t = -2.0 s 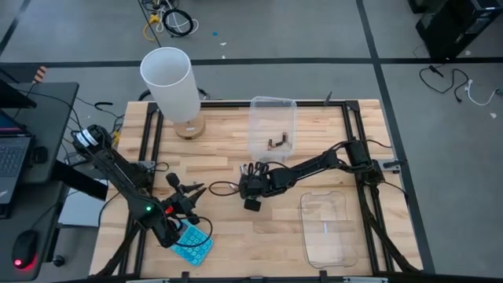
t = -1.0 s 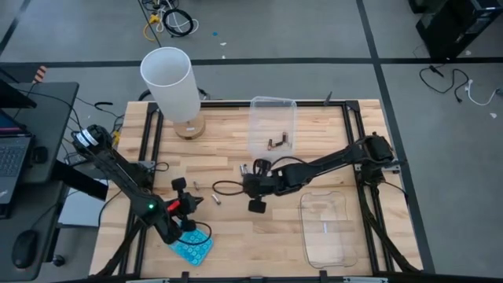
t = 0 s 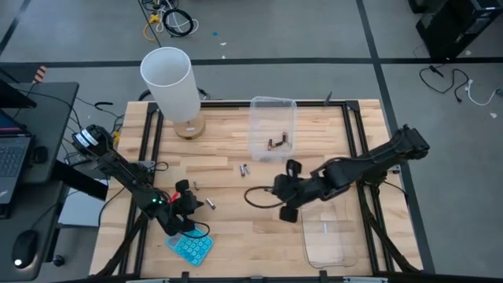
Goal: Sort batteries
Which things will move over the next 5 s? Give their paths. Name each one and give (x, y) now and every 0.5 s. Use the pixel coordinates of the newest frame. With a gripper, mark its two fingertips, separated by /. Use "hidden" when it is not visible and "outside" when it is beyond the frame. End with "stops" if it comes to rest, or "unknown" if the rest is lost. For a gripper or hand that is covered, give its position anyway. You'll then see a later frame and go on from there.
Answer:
clear plastic lid: (328, 229) (328, 229) (328, 229) (328, 229) (328, 229) (328, 229) (323, 218) (321, 215) stops
robot's right gripper: (272, 192)/(273, 190) (314, 211)/(314, 209) (324, 216)/(324, 214) (321, 216)/(321, 214) (314, 212)/(314, 211) (314, 214)/(314, 212) (315, 214)/(315, 213) (321, 212)/(321, 211) (327, 209)/(326, 208) (315, 215)/(315, 214) (315, 215)/(315, 213)

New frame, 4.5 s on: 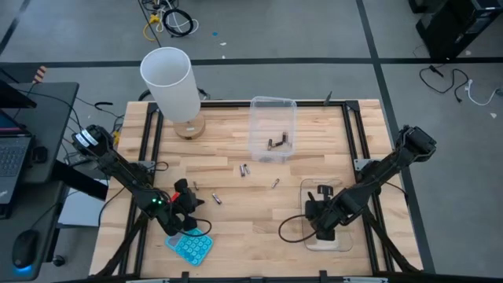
robot's left gripper: (204, 202)/(204, 202) (204, 202)/(204, 202) (204, 202)/(204, 202) (204, 202)/(204, 202) (204, 202)/(204, 202) (204, 203)/(204, 203) (213, 203)/(213, 203) (216, 198)/(215, 202) (213, 195)/(212, 201) stops
robot's right gripper: (315, 215)/(315, 214) (315, 215)/(315, 213) (320, 216)/(321, 214) (323, 215)/(323, 213) (323, 216)/(324, 212) (320, 217)/(321, 212) (310, 206)/(310, 201) stops

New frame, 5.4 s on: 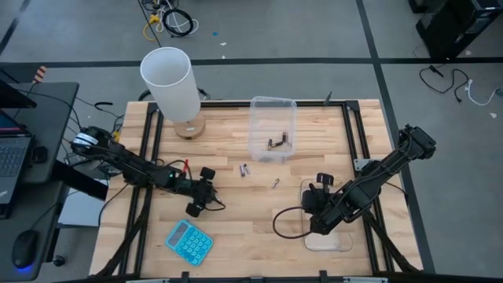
silver battery: (217, 199) (217, 199) (217, 199) (220, 198) (223, 199) (223, 198) (223, 198) (222, 199) (222, 200) (230, 197) (245, 196)
robot's left gripper: (217, 193)/(214, 199) (217, 193)/(214, 200) (216, 194)/(214, 199) (216, 196)/(215, 198) (219, 196)/(219, 197) (221, 195)/(220, 200) (225, 196)/(223, 203) (223, 196)/(221, 202) (221, 198)/(221, 199) (228, 198)/(227, 200) (244, 193)/(243, 195)
robot's right gripper: (308, 204)/(309, 200) (308, 204)/(309, 200) (308, 204)/(309, 200) (308, 204)/(308, 200) (303, 207)/(303, 203) (303, 207)/(303, 202) (303, 207)/(303, 203) (302, 208)/(302, 203) (300, 207)/(300, 203) (291, 209)/(292, 204) (274, 198)/(274, 193)

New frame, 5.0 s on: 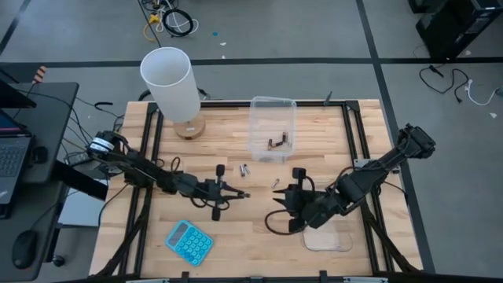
silver battery: (245, 196) (259, 193) (263, 191) (264, 187) (264, 182) (264, 183) (263, 184) (262, 185) (271, 187) hidden hidden
robot's left gripper: (244, 193)/(243, 195) (258, 189)/(257, 191) (262, 188)/(262, 190) (262, 184)/(262, 186) (263, 179)/(263, 181) (263, 180)/(263, 182) (263, 180)/(263, 183) (262, 178)/(263, 186) (261, 177)/(261, 186) (256, 183)/(256, 191) (254, 180)/(255, 188)
robot's right gripper: (274, 198)/(274, 193) (272, 197)/(272, 192) (270, 195)/(270, 186) (267, 192)/(268, 183) (265, 190)/(265, 181) (265, 187)/(265, 183) (265, 186)/(265, 184) (265, 187)/(266, 184) (272, 188)/(272, 185) (293, 198)/(293, 196) (319, 204)/(320, 201)

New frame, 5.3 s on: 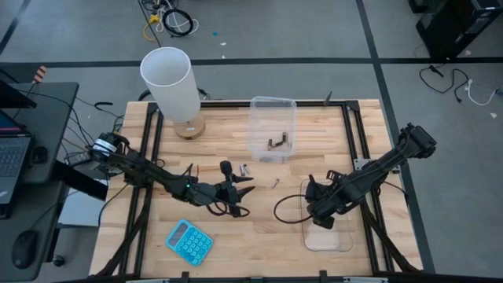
robot's left gripper: (254, 179)/(255, 186) (253, 178)/(254, 186) (251, 179)/(253, 187) (251, 180)/(253, 187) (251, 180)/(252, 187) (248, 181)/(249, 188) (242, 172)/(245, 179) (239, 161)/(244, 166) (240, 169)/(244, 172) stops
robot's right gripper: (321, 202)/(322, 200) (319, 205)/(320, 203) (319, 205)/(320, 202) (319, 205)/(320, 201) (318, 205)/(320, 201) (312, 205)/(314, 200) (302, 204)/(304, 198) stops

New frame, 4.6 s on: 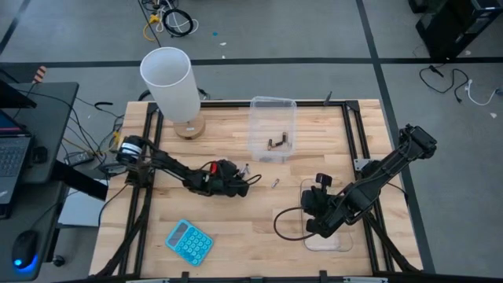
silver battery: (243, 171) (242, 171) (242, 176) (249, 184) (260, 191) (263, 194) stops
silver battery: (248, 169) (255, 168) (258, 167) stops
robot's left gripper: (239, 170)/(244, 173) (237, 173)/(241, 176) (238, 176)/(239, 177) (242, 181)/(243, 182) (260, 191)/(260, 193) (261, 193)/(261, 195) (261, 191)/(261, 194) (261, 188)/(261, 190) (262, 192)/(262, 194) stops
robot's right gripper: (303, 203)/(304, 198) (303, 203)/(304, 198) (302, 202)/(303, 197) (296, 201)/(297, 196) (277, 205)/(277, 199) (269, 199)/(270, 190) (266, 198)/(267, 188) (264, 197)/(264, 188) (265, 194)/(265, 192) stops

